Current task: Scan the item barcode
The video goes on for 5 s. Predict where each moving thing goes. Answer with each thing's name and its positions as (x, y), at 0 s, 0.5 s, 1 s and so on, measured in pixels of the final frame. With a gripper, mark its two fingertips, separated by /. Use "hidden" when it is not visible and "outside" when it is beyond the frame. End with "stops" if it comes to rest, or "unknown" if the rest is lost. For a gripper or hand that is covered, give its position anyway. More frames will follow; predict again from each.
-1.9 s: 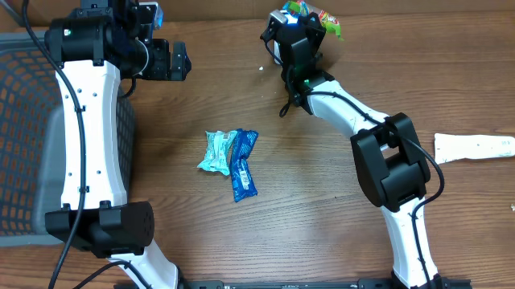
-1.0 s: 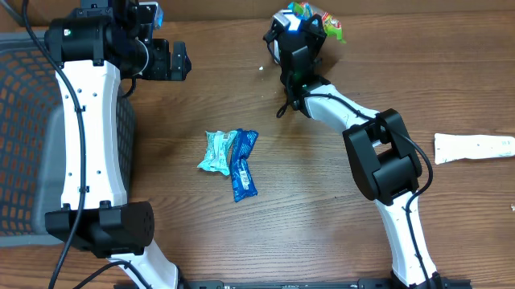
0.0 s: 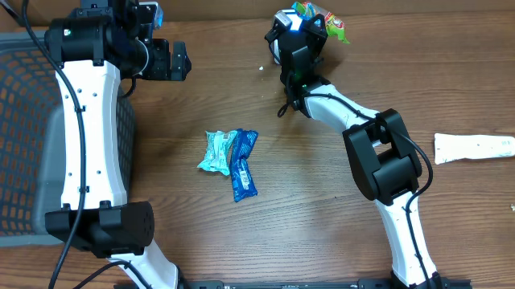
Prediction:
green snack bag: (321, 20) (315, 23) (271, 75) (305, 101) (411, 117) (441, 124) stops
long blue snack packet: (243, 165) (243, 165) (243, 165) (243, 165) (243, 165) (243, 165) (243, 165) (243, 165) (243, 165) (246, 165) (290, 158)
robot's right gripper: (322, 20)/(322, 20) (313, 24)/(313, 24) (269, 69)/(269, 69) (298, 100)/(298, 100) (433, 103)/(433, 103) (441, 97)/(459, 130) (360, 82)/(385, 102) (273, 115)/(301, 124) (246, 129)/(261, 132) (249, 136)/(250, 137) (304, 130)/(319, 138)

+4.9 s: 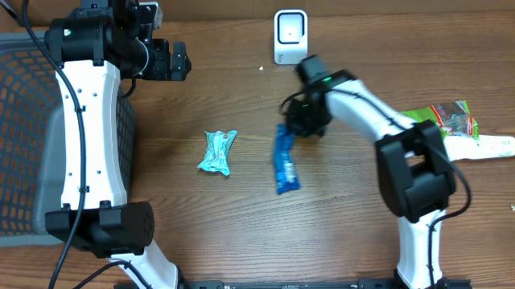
long blue snack packet: (286, 158) (306, 157) (307, 158) (307, 169) (309, 176) (312, 182) (315, 180) (319, 165) (324, 155) (329, 147) (335, 140)
robot's right gripper: (291, 131)/(295, 133) (318, 139)/(337, 144) (305, 120)/(313, 117) (306, 136)/(312, 133) (330, 180)/(345, 177) (297, 175)/(317, 165) (293, 197)/(311, 183) (294, 167)/(318, 154) (305, 132)/(332, 131) (320, 114)/(346, 115) (327, 135)/(343, 131)

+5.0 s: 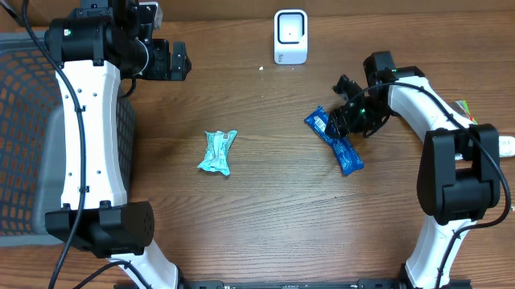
long blue snack packet: (335, 140) (331, 143) (328, 146) (324, 148) (319, 151) (318, 152) (315, 152) (311, 147) (313, 132) (314, 116) (309, 100)
robot's right gripper: (327, 135)/(343, 131) (322, 147)/(336, 150) (334, 138)/(350, 139) (319, 158)/(333, 160) (325, 137)/(340, 140) (319, 134)/(328, 136) (319, 136)/(322, 137) (316, 134)/(316, 134) (318, 109)/(318, 109) (316, 104)/(317, 104) (308, 79)/(309, 79)

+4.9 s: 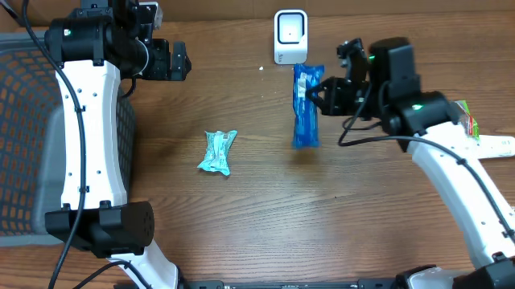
long blue snack packet: (307, 106) (316, 74) (326, 42) (325, 24) (310, 22) (305, 22) (306, 33) (307, 36) (298, 63) (289, 104) (353, 113)
robot's right gripper: (308, 90)/(309, 90) (329, 46)/(330, 46) (336, 0)/(337, 0) (318, 21)/(319, 20) (310, 21)/(310, 21) (299, 24)/(299, 23) (299, 25)/(299, 25) (300, 25)/(300, 25) (306, 26)/(306, 25) (283, 99)/(284, 99) (390, 78)/(390, 78)

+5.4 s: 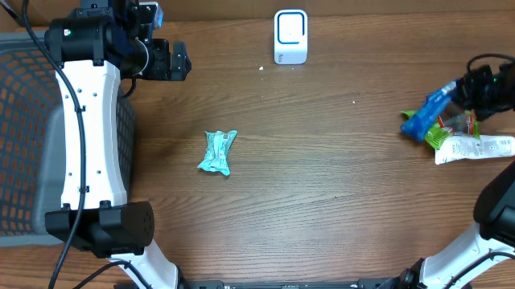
small teal packet: (217, 153) (217, 153) (217, 153) (217, 153) (217, 152) (216, 150) (211, 149) (209, 148) (239, 139) (265, 130) (276, 124)
robot's right gripper: (450, 96)/(450, 97) (448, 84)/(467, 117) (352, 64)/(381, 82) (245, 120)/(273, 125) (215, 165)/(234, 167) (235, 165)/(244, 166) (216, 147)/(238, 148) (222, 157)/(230, 157) (252, 151)/(255, 151) (300, 123)/(308, 120) (300, 107)/(324, 115)

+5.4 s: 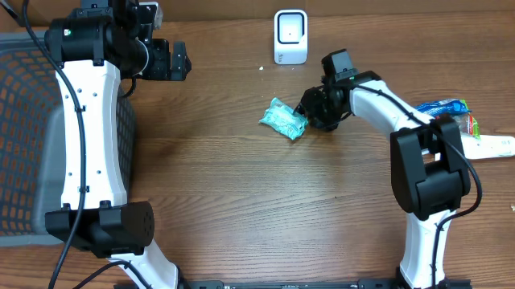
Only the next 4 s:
small teal packet: (284, 119) (281, 120) (281, 121) (275, 120) (274, 122) (288, 110) (291, 100) (294, 76) (295, 49)
robot's right gripper: (293, 114)/(308, 124) (293, 113)/(304, 121) (288, 116)/(307, 130) (283, 121)/(294, 128) (286, 123)/(287, 123) (303, 103)/(303, 103) (307, 91)/(307, 90) (309, 73)/(309, 72) (327, 25)/(327, 25)

